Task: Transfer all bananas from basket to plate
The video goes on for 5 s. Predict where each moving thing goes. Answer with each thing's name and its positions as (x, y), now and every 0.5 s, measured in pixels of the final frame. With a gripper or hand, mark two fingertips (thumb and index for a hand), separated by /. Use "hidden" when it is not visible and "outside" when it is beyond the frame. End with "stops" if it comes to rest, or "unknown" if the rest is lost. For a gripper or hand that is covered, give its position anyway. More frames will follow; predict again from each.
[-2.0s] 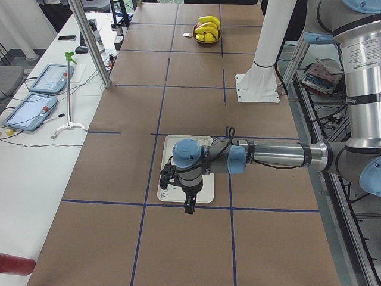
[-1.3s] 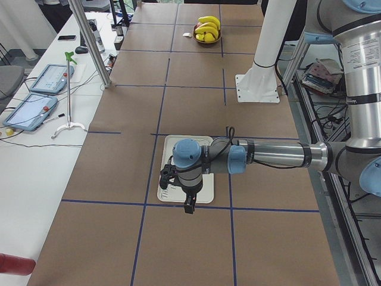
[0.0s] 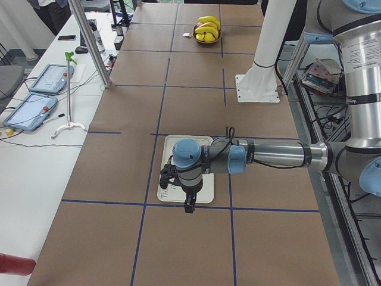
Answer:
long curved yellow banana: (210, 20) (210, 20) (210, 20) (210, 20) (210, 20) (210, 20) (210, 20) (210, 20) (208, 18) (205, 14) (202, 11)
thick yellow banana: (207, 30) (207, 30) (207, 30) (207, 31) (207, 32) (212, 48) stops
hand on the left: outside outside (12, 23)/(10, 26) outside outside outside outside outside (11, 39)/(7, 41) stops
hand on the right: outside outside (70, 12)/(73, 16) (55, 18)/(58, 21) (36, 24)/(39, 27) (39, 24)/(42, 28) (41, 23)/(44, 26) (43, 21)/(46, 25) stops
robot's left gripper: (192, 209)/(197, 188) (192, 210)/(197, 189) (192, 210)/(197, 189) (192, 210)/(197, 189) (193, 210)/(197, 189) (193, 210)/(197, 189) (193, 210)/(197, 189) (193, 210)/(197, 189) (192, 210)/(197, 189) (190, 206)/(195, 186) (169, 189)/(178, 170)
robot's right gripper: (206, 4)/(207, 0) (208, 10)/(210, 5) (209, 15)/(211, 10) (210, 21)/(212, 15) (213, 25)/(213, 19) (213, 25)/(214, 20) (214, 25)/(214, 21) (215, 26)/(215, 22) (215, 24)/(215, 22) (212, 16)/(212, 15) (207, 15)/(207, 14)

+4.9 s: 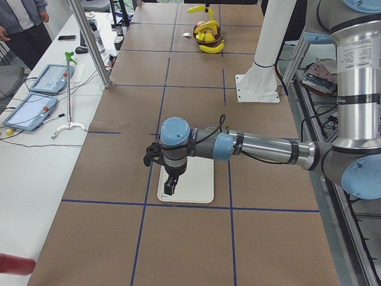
long curved yellow banana: (202, 10) (200, 21) (198, 32) (197, 42) hidden hidden hidden hidden (197, 61) (196, 65) (194, 70)
hand on the left: (10, 39)/(6, 41) outside outside outside outside (42, 38)/(40, 43) outside outside outside outside outside
hand on the right: (43, 19)/(46, 22) (36, 26)/(39, 29) (30, 33)/(33, 36) (26, 39)/(29, 42) (35, 34)/(38, 37) (43, 30)/(47, 33) (49, 27)/(52, 30) (53, 24)/(55, 27) (56, 22)/(58, 25) outside outside
robot's left gripper: (172, 192)/(180, 173) (165, 169)/(175, 152) (169, 136)/(175, 120) (182, 94)/(186, 78) (190, 76)/(192, 61) (191, 71)/(192, 56) (196, 69)/(196, 55) (197, 67)/(197, 53) (197, 65)/(197, 55) (197, 64)/(196, 58) (195, 64)/(195, 58)
robot's right gripper: (207, 14)/(207, 13) (206, 21)/(206, 20) (203, 34)/(204, 34) (204, 48)/(204, 49) (207, 59)/(207, 60) (206, 62)/(206, 63) (205, 64)/(206, 65) (206, 64)/(206, 65) (207, 65)/(207, 66) (207, 64)/(207, 65) (205, 59)/(206, 62)

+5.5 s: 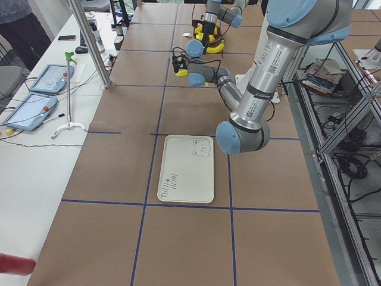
long curved yellow banana: (193, 74) (189, 93) (188, 119) (185, 148) (182, 175) (183, 185) (184, 190) stops
robot's left gripper: (189, 77)/(188, 71) (184, 97)/(183, 92) (183, 124)/(181, 119) (182, 151)/(179, 146) (176, 180)/(173, 174) (177, 190)/(175, 184) (181, 195)/(177, 180) (177, 178)/(173, 161) (174, 170)/(170, 152) stops
robot's right gripper: (202, 55)/(204, 56) (197, 47)/(200, 45) (197, 40)/(199, 34) (197, 26)/(196, 20) (197, 23)/(196, 17) (197, 23)/(196, 17) (196, 23)/(196, 17) (199, 30)/(200, 24) (207, 44)/(208, 37) (215, 47)/(215, 40) (219, 50)/(220, 44)

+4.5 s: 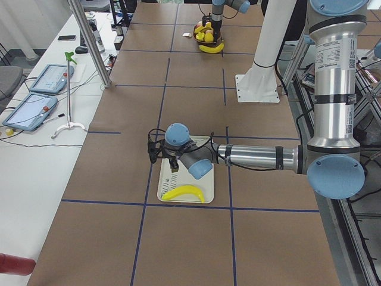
thick yellow banana: (212, 49) (212, 49) (211, 49) (211, 49) (211, 49) (209, 51) (207, 53) (204, 59) (203, 63) stops
robot's left gripper: (172, 168)/(169, 150) (172, 167)/(169, 150) (172, 167)/(169, 149) (172, 167)/(169, 149) (172, 167)/(169, 149) (169, 156)/(167, 139) (165, 122)/(165, 105) (175, 93)/(175, 77) (185, 77)/(186, 62) (190, 73)/(193, 59) (194, 74)/(197, 62)
robot's right gripper: (215, 47)/(215, 40) (219, 50)/(220, 44) (220, 53)/(220, 48) (219, 54)/(220, 50) (219, 54)/(220, 51) (218, 53)/(218, 50) (215, 57)/(215, 55) (212, 61)/(212, 61) (211, 68)/(210, 68) stops

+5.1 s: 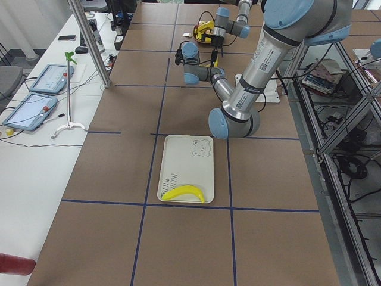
thick yellow banana: (204, 64) (204, 64) (203, 65) (200, 71) (196, 78) (194, 84) (192, 89) (190, 109) (188, 132) (186, 151) (184, 168)
robot's left gripper: (195, 74)/(197, 62) (196, 73)/(198, 64) (196, 71)/(197, 66) (196, 74)/(197, 69) (192, 84)/(193, 79) (182, 94)/(183, 89) (184, 95)/(185, 90) (189, 109)/(190, 105) (180, 136)/(182, 132) (174, 160)/(176, 155) (174, 179)/(176, 174)
robot's right gripper: (211, 70)/(211, 70) (211, 70)/(211, 70) (211, 69)/(211, 70) (210, 67)/(210, 68) (206, 64)/(206, 65) (201, 59)/(203, 56) (197, 51)/(200, 47) (198, 45)/(201, 39) (200, 38)/(200, 31) stops

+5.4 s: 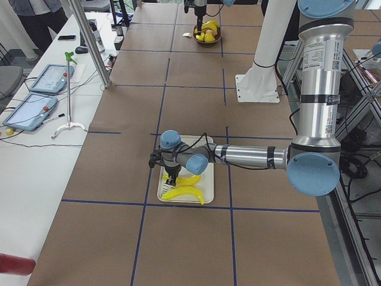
robot's left gripper: (174, 185)/(176, 180) (171, 185)/(176, 173) (168, 171)/(173, 155) (167, 168)/(172, 151) stops
robot's right gripper: (200, 37)/(201, 30) (200, 36)/(201, 29) (203, 34)/(203, 27) (209, 28)/(209, 20) (210, 28)/(210, 23) (212, 28)/(213, 24) (211, 28)/(213, 24) (212, 31)/(214, 27) (211, 32)/(213, 28) stops

